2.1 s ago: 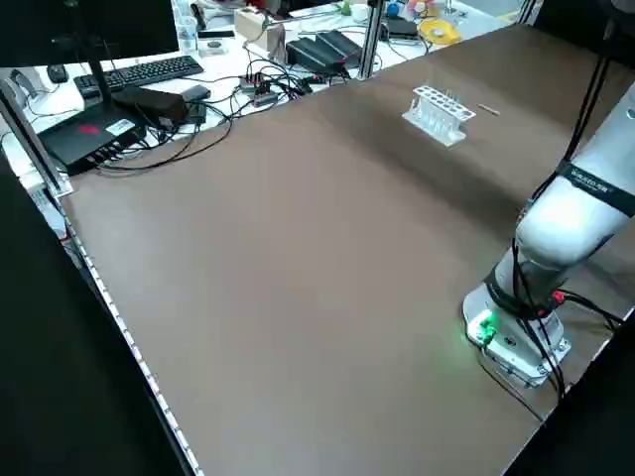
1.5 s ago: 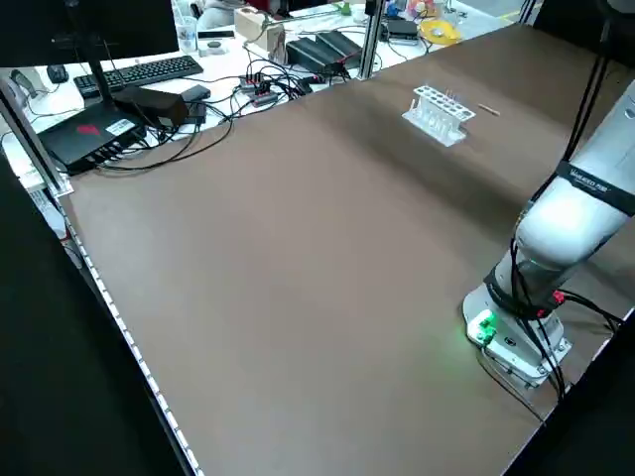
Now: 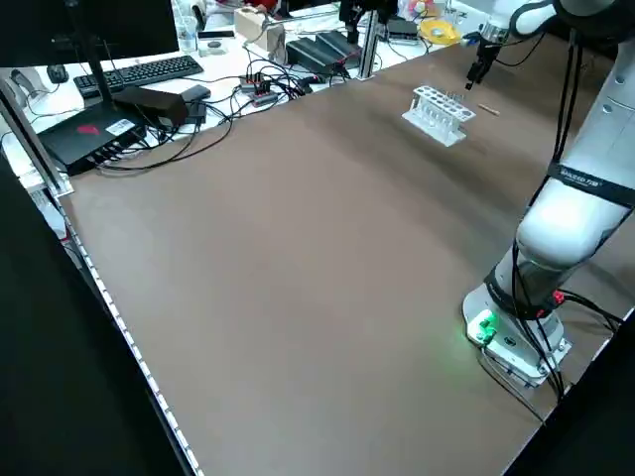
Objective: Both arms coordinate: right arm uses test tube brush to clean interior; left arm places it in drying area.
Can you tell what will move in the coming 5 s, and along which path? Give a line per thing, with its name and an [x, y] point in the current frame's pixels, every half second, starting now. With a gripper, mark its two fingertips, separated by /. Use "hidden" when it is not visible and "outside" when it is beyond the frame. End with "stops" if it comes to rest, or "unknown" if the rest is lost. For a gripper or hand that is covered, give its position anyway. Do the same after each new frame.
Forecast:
test tube brush: [480, 105] [480, 105] [480, 105] [481, 105] [481, 105] [479, 95] [476, 83] [471, 68] [463, 51] [456, 43] [450, 41]
right gripper: [467, 89]/[477, 83] [465, 96]/[474, 90] [464, 102]/[471, 97] [465, 102]/[470, 99] [466, 101]/[469, 100] [466, 91]/[469, 90] [466, 80]/[469, 79] [464, 63]/[467, 62] [461, 40]/[464, 39] [457, 29]/[460, 29] [453, 27]/[456, 27]

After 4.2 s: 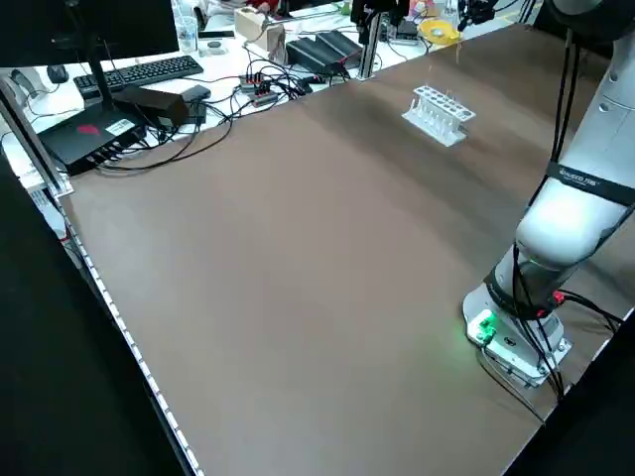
test tube brush: [459, 44] [454, 42] [448, 41] [442, 40] [442, 42] [441, 45] [440, 48] [439, 50] [438, 54] [437, 58] [436, 61]
right gripper: [459, 31]/[462, 30] [455, 28]/[458, 28] [451, 26]/[454, 26] [447, 24]/[450, 24] [447, 26]/[450, 26] [447, 28]/[450, 28] [446, 31]/[449, 31] [444, 34]/[447, 34] [443, 38]/[446, 38] [442, 42]/[445, 42] [441, 45]/[444, 45]

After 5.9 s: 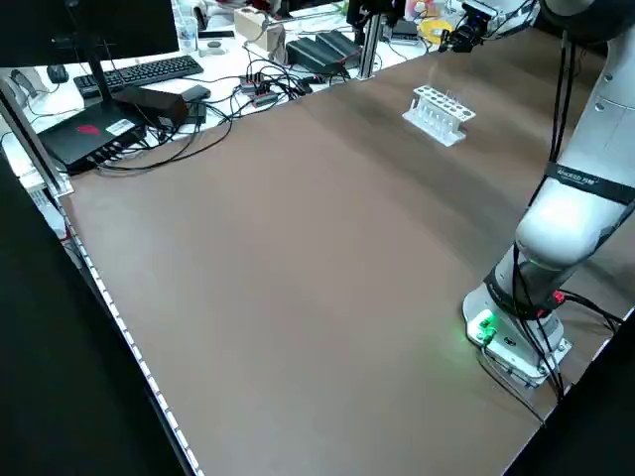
left gripper: [359, 45]/[389, 39] [362, 47]/[395, 41] [365, 49]/[401, 43] [377, 56]/[411, 52] [389, 63]/[421, 60] [401, 70]/[430, 69] [409, 72]/[435, 74] [418, 74]/[440, 79] stops
right gripper: [440, 51]/[443, 51] [442, 46]/[444, 46] [443, 42]/[446, 42] [451, 37]/[454, 37] [458, 33]/[461, 33] [465, 32]/[468, 32] [468, 42]/[471, 42] [470, 52]/[473, 52] [469, 60]/[472, 60] [467, 69]/[470, 69] [464, 77]/[468, 77]

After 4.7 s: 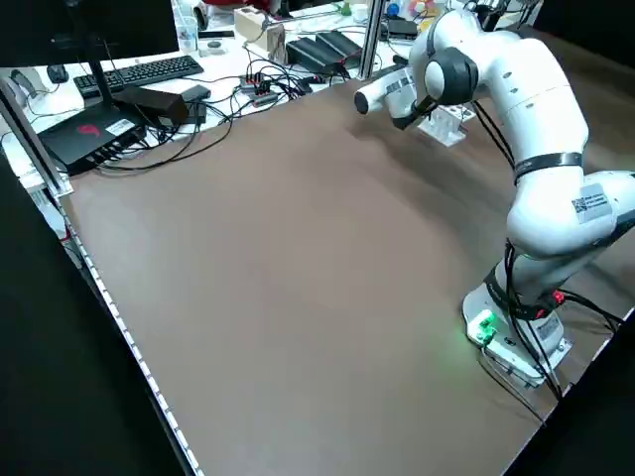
left gripper: [420, 75]/[440, 82] [422, 76]/[437, 81] [424, 76]/[435, 80] [426, 76]/[433, 79] [426, 76]/[433, 79] [426, 75]/[433, 78] [426, 70]/[433, 73] [428, 54]/[435, 56] [430, 41]/[437, 44] [430, 34]/[437, 38] [431, 28]/[437, 32]
right gripper: [466, 71]/[469, 71] [463, 80]/[467, 80] [460, 89]/[464, 88] [458, 96]/[462, 95] [466, 81]/[472, 78] [474, 65]/[483, 62] [479, 54]/[490, 50] outside outside outside outside

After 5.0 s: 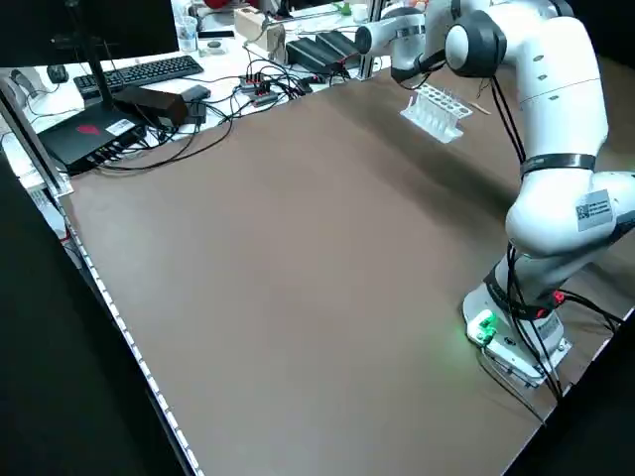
left gripper: [431, 28]/[437, 32] [432, 33]/[435, 37] [433, 44]/[433, 46] [434, 56]/[432, 55] [435, 66]/[431, 64] [437, 72]/[433, 69] [440, 77]/[435, 74] [440, 80]/[436, 77] [440, 82]/[436, 79] stops

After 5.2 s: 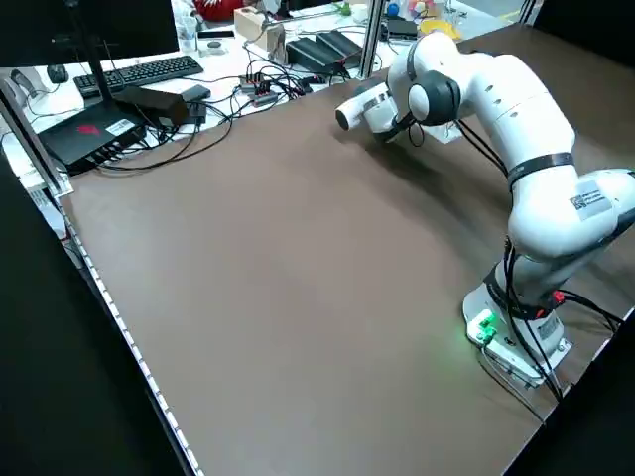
left gripper: [440, 85]/[436, 82] [439, 90]/[434, 87] [439, 93]/[434, 90] [439, 93]/[434, 90] [439, 93]/[434, 90] [439, 93]/[434, 90] [440, 94]/[432, 89] [443, 96]/[429, 88] [446, 98]/[426, 87] [444, 92]/[423, 80] [440, 84]/[420, 72]

